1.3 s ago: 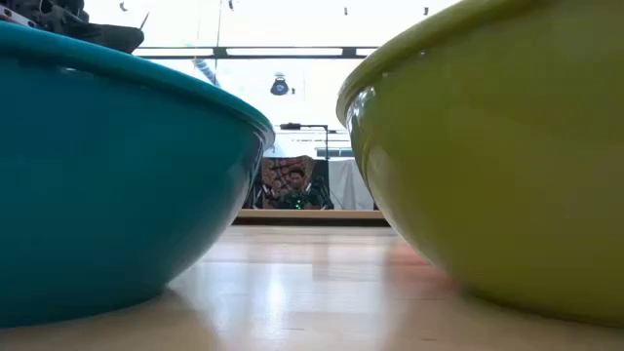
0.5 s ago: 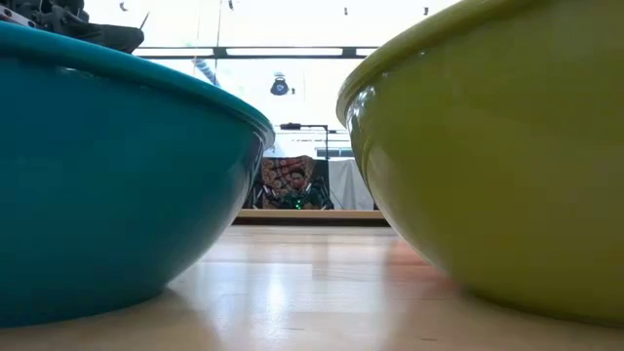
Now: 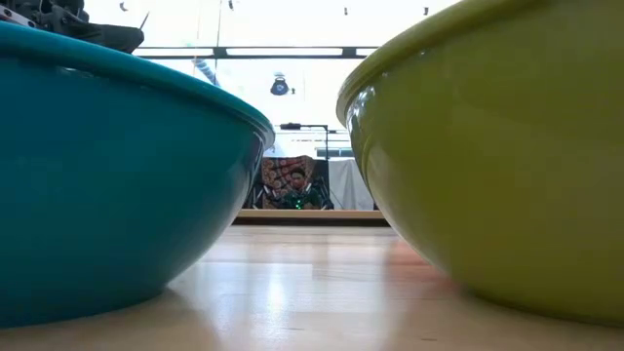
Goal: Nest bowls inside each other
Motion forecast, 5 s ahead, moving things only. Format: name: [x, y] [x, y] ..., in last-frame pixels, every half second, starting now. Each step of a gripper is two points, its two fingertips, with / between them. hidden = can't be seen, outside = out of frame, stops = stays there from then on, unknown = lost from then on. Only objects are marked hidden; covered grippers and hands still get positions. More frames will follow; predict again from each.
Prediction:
left gripper: [143, 35]/[140, 39] outside outside outside [141, 1]/[137, 4] [162, 7]/[165, 22] [166, 2]/[169, 20] [156, 0]/[165, 11] [161, 0]/[167, 12] [165, 0]/[169, 13] [170, 0]/[172, 15]

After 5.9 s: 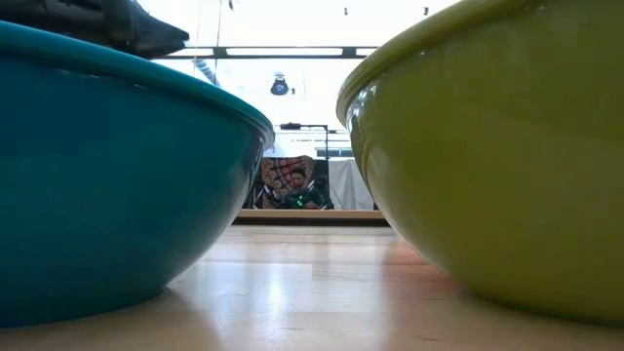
yellow-green bowl: [546, 156] [546, 156] [546, 156] [546, 156] [546, 156] [561, 157] [552, 126] [486, 98] [464, 122] [468, 158] hidden
left gripper: [189, 36]/[185, 46] [195, 43]/[191, 53] [198, 43]/[194, 54] [201, 44]/[196, 54] [201, 43]/[196, 54] [201, 43]/[196, 54] [201, 43]/[196, 54] [201, 42]/[196, 53] [208, 47]/[203, 58] [221, 57]/[216, 66] [231, 65]/[227, 72]
right gripper: outside outside outside [429, 69]/[457, 79] [402, 98]/[425, 107] [430, 119]/[441, 126] [471, 100]/[482, 103] [480, 83]/[488, 82] [479, 108]/[486, 107] [479, 145]/[488, 145] [486, 156]/[493, 154]

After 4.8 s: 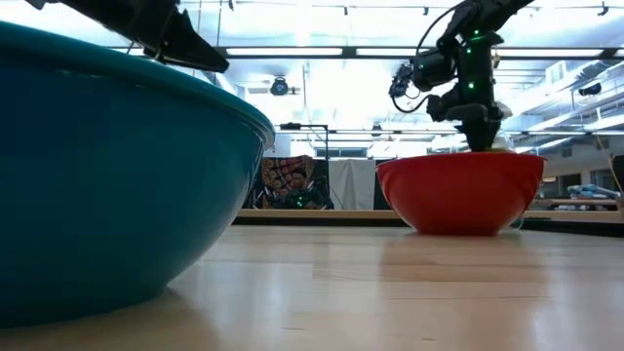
teal bowl: [78, 172] [78, 172] [78, 172] [78, 172] [78, 172] [78, 172] [84, 170] [116, 163] [209, 150] [317, 136] [425, 121]
left gripper: [228, 63]/[223, 71] [234, 66]/[230, 72] [231, 61]/[221, 72] [207, 40]/[173, 71] [148, 45]/[127, 75] [139, 49]/[116, 78] [133, 53]/[107, 81] [134, 53]/[106, 83] stops
right gripper: [479, 168]/[488, 168] [484, 139]/[489, 137] [429, 112]/[434, 115] [333, 71]/[339, 88] [266, 74]/[281, 103] [235, 99]/[260, 133] [218, 122]/[249, 157] [261, 138]/[275, 154] [317, 132]/[326, 140] [376, 121]/[384, 124] [435, 109]/[442, 107]

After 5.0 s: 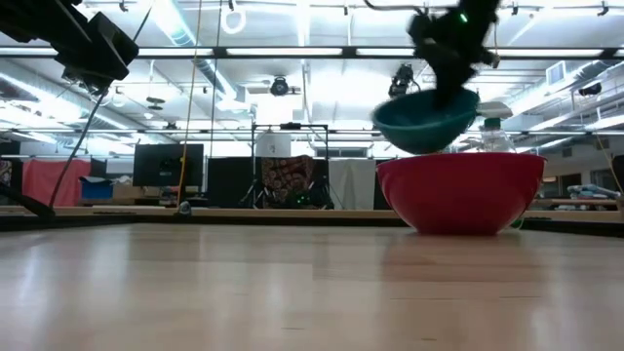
small pink bowl: hidden hidden hidden hidden hidden hidden hidden hidden [274, 117] [309, 120] [366, 119]
left gripper: [135, 53]/[102, 86] [135, 53]/[102, 86] [135, 53]/[103, 86] [135, 53]/[103, 86] [111, 73]/[87, 101] [73, 107]/[60, 127] [58, 132]/[54, 147] [136, 126]/[128, 142] [214, 120]/[202, 137] [288, 117]/[274, 133] [353, 116]/[340, 128]
right gripper: [435, 109]/[442, 107] [463, 151]/[472, 151] [481, 163]/[492, 163] [484, 142]/[499, 139] [475, 138]/[490, 137] [452, 118]/[465, 120] [433, 101]/[445, 107] [435, 95]/[444, 103] [436, 88]/[442, 99] [445, 58]/[447, 74] [465, 15]/[470, 25]

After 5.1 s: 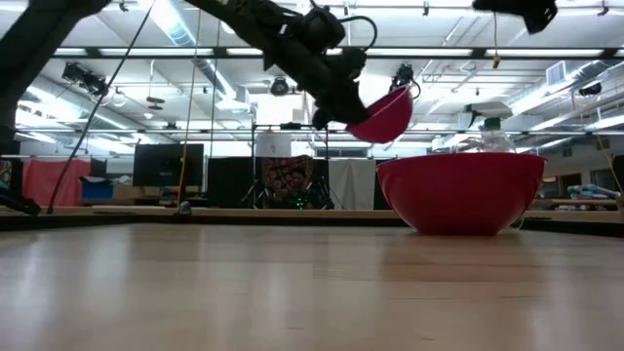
small pink bowl: [381, 117] [425, 133] [457, 156] [455, 168] hidden hidden hidden hidden hidden hidden hidden
left gripper: [369, 115]/[356, 126] [413, 135]/[403, 143] [443, 159]/[432, 166] [445, 165]/[432, 173] [449, 161]/[430, 172] [452, 155]/[441, 161] [449, 166]/[436, 172] [443, 123]/[437, 127] [389, 91]/[385, 96] [313, 57]/[310, 63] [245, 49]/[242, 56]
right gripper: [473, 5]/[482, 9] outside outside outside outside outside outside [489, 0]/[498, 1] [501, 10]/[504, 18] [503, 37]/[500, 51] [497, 67]/[496, 79]

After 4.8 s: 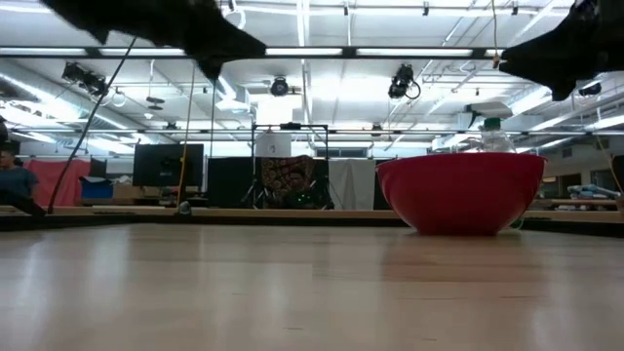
left gripper: [266, 47]/[263, 55] [220, 52]/[218, 58] [189, 58]/[186, 63] [169, 65]/[167, 72] [152, 68]/[150, 76] [146, 63]/[144, 70] stops
right gripper: [501, 56]/[499, 67] [493, 81]/[492, 93] [490, 74]/[488, 86] [487, 69]/[485, 82] [479, 91]/[479, 102] [481, 105]/[487, 115] stops

